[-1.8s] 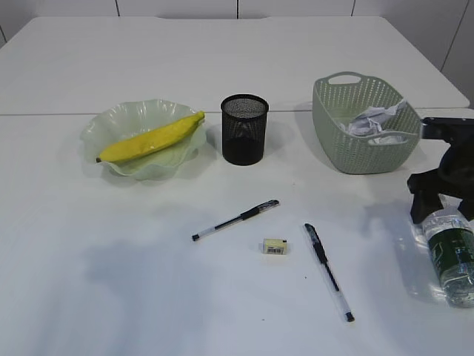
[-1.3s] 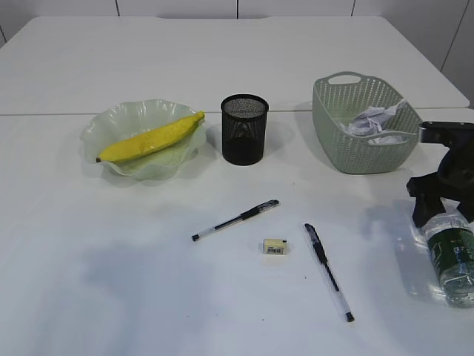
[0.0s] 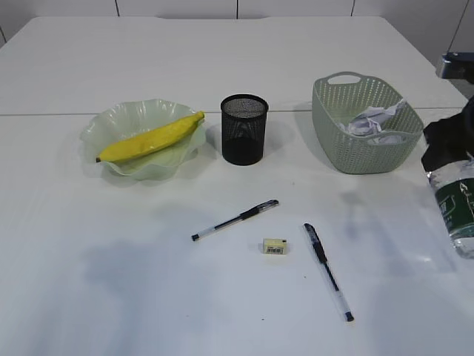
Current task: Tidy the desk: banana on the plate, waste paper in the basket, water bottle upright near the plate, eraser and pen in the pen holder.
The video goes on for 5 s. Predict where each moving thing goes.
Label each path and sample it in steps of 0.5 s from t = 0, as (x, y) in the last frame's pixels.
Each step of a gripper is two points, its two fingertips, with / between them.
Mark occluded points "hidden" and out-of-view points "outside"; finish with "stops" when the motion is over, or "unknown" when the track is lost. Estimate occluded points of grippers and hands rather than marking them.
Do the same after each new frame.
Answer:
clear water bottle with green label: (456, 199) (456, 145) (455, 92) (444, 64) (428, 56) (400, 53) (355, 46) (319, 41) (282, 35) (233, 35) (192, 35)
robot's left gripper: outside outside outside outside outside/(13, 131) (19, 94)/(49, 97) (36, 69)/(64, 83) (56, 25)/(78, 49) (83, 23)/(99, 53) (94, 3)/(112, 40) outside/(111, 28)
robot's right gripper: (431, 165)/(457, 164) (433, 117)/(459, 114) (435, 56)/(460, 50) (413, 16)/(433, 7) (397, 4)/outside outside outside outside outside outside outside

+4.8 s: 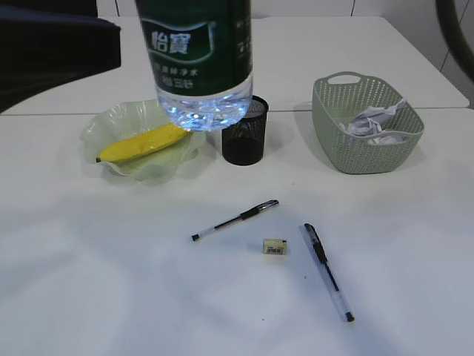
clear water bottle with green label: (197, 36) (181, 34) (166, 32) (154, 34) (146, 41) (139, 36) stops
robot's left gripper: outside/(111, 36) outside/(115, 31) (126, 1)/(142, 31) (143, 7)/(158, 41) (147, 7)/(161, 43) (160, 18)/(174, 54) (162, 21)/(175, 52) (162, 21)/(174, 53) (162, 20)/(175, 53) stops

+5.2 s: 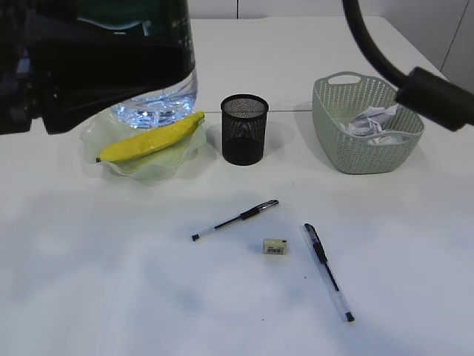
robot's left gripper: (159, 17)/(176, 54) outside/(175, 35) outside/(175, 19) outside/(174, 18) outside outside outside outside outside outside/(171, 3) outside/(172, 7)

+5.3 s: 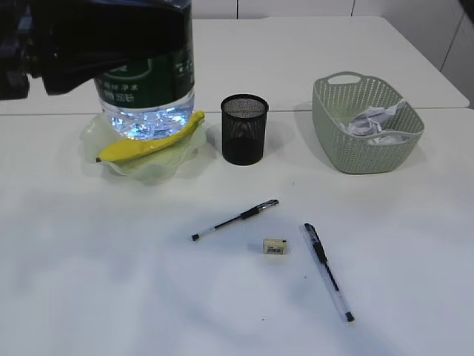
clear water bottle with green label: (143, 47) (137, 42) (128, 47) (115, 56) (103, 76) (94, 97) (84, 118) (81, 128) (80, 122) (80, 124) (68, 129)
robot's left gripper: outside/(172, 14) outside/(170, 9) outside/(166, 21) (133, 32)/(151, 60) (115, 62)/(132, 94) (109, 105)/(123, 134) (89, 116)/(108, 141) (84, 127)/(98, 158) (79, 113)/(96, 143) (77, 112)/(91, 145) (73, 150)/(86, 180)
robot's right gripper: outside outside (248, 59)/(261, 9) (284, 118)/(289, 64) (297, 136)/(300, 81) (304, 147)/(304, 91) (311, 152)/(311, 95) (319, 163)/(315, 105) (323, 170)/(318, 111) (352, 231)/(347, 171) (351, 255)/(348, 196)

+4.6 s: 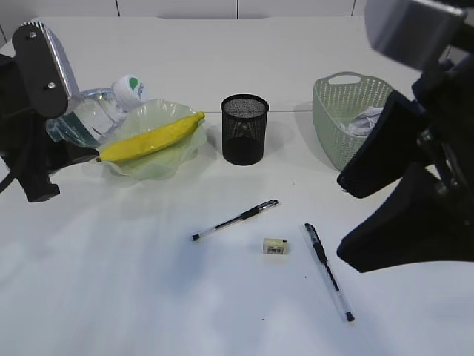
clear water bottle with green label: (80, 125) (65, 130) (50, 136) (37, 138) (38, 127) (67, 133) (69, 132) (70, 130) (77, 145) (84, 153) (91, 153)
robot's left gripper: (79, 116)/(92, 149) (72, 147)/(86, 178) (54, 139)/(75, 167) (16, 132)/(51, 148) (26, 125)/(62, 130) (60, 138)/(90, 144) (75, 135)/(102, 143) (67, 129)/(95, 137) (81, 149)/(109, 157) (80, 156)/(108, 163) (89, 153)/(117, 159)
robot's right gripper: (353, 249)/(348, 189) (351, 255)/(348, 195) (350, 254)/(348, 195) (350, 253)/(349, 195) (348, 252)/(349, 195) (348, 252)/(350, 196) (349, 252)/(351, 196) (351, 255)/(354, 199) stops

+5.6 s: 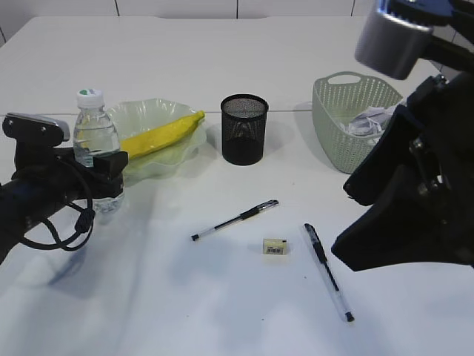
clear water bottle with green label: (98, 154) (99, 160) (100, 166) stops
robot's left gripper: (98, 152)/(125, 158) (100, 156)/(127, 161) (96, 151)/(129, 158) (92, 161)/(127, 169) (81, 175)/(117, 183) (65, 181)/(103, 191) (49, 182)/(89, 191) (25, 168)/(69, 178) outside/(44, 166) outside/(19, 124) outside/(18, 132)
robot's right gripper: (348, 250)/(353, 197) (348, 250)/(353, 197) (348, 250)/(354, 197) (349, 251)/(355, 198) (351, 251)/(357, 198) (351, 251)/(357, 198) (353, 250)/(360, 198) (364, 243)/(376, 195) (361, 237)/(383, 197) (386, 216)/(422, 191) (393, 205)/(437, 187)

